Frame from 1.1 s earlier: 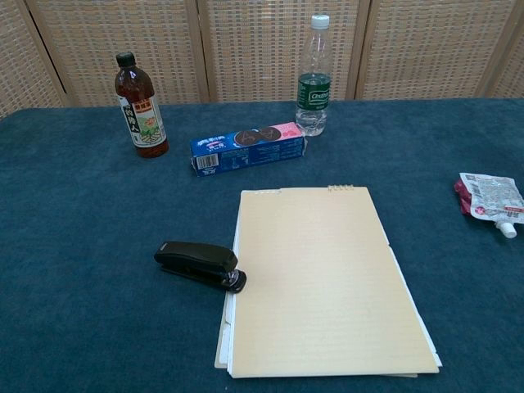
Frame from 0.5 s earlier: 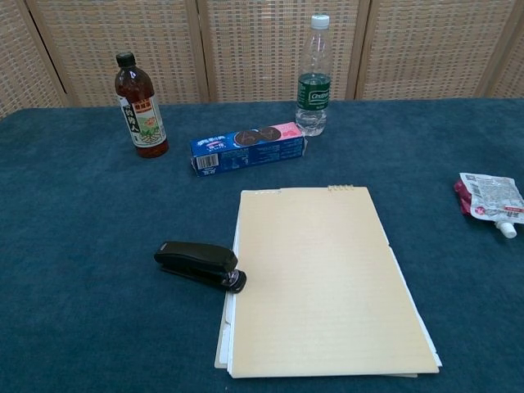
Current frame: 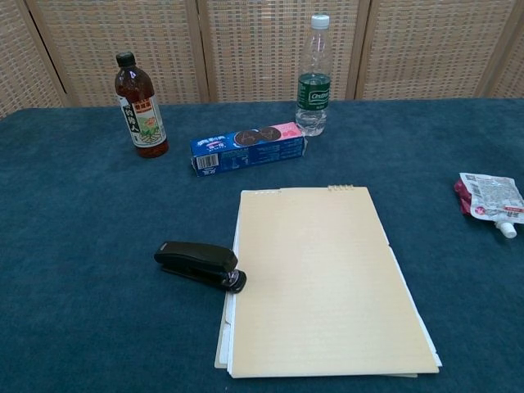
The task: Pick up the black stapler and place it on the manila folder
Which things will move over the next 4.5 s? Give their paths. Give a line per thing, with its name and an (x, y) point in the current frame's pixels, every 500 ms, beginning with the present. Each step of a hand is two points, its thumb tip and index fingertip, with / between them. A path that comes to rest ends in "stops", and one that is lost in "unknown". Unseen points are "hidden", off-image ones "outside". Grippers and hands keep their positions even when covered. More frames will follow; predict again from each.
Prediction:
black stapler: (201, 265) (201, 265) (201, 265) (201, 265) (203, 262) (224, 244) (275, 228) (294, 251) (292, 261) (292, 261)
silver and black robot hand: outside (13, 203)/(60, 106) (103, 228)/(134, 177) (165, 255)/(185, 218) (192, 266)/(210, 235) (222, 249)/(232, 231) (272, 231)/(281, 212) (293, 257)/(308, 226) (285, 262)/(325, 196) (189, 227)/(236, 128)

